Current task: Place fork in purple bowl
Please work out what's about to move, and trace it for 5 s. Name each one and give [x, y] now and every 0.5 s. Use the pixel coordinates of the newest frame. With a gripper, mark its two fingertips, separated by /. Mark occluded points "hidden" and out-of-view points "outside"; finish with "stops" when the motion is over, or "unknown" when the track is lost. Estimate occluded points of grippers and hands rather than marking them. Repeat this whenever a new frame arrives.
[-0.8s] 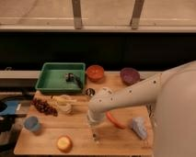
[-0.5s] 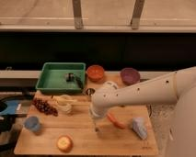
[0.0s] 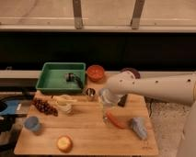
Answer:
metal fork: [103, 111] [115, 100] [120, 100] [125, 98] [126, 92] [128, 82] [129, 75] [129, 72] [129, 71] [129, 70] [133, 66]
robot's right gripper: [103, 108]/[105, 108] [116, 100]/[117, 99] [127, 96]/[128, 96] [126, 96]/[128, 96] [128, 91]/[129, 91] [130, 82]/[131, 82] [132, 74]/[133, 75] [132, 72]/[133, 73] [131, 70]/[132, 71] [132, 70]/[132, 71] [136, 64]/[137, 65]

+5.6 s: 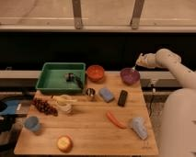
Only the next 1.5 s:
metal fork: [137, 62] [135, 66] [134, 70] [132, 73]
robot's right gripper: [139, 62]/[140, 63] [139, 67]/[141, 68] [132, 67]/[140, 72] [128, 67]/[140, 74]

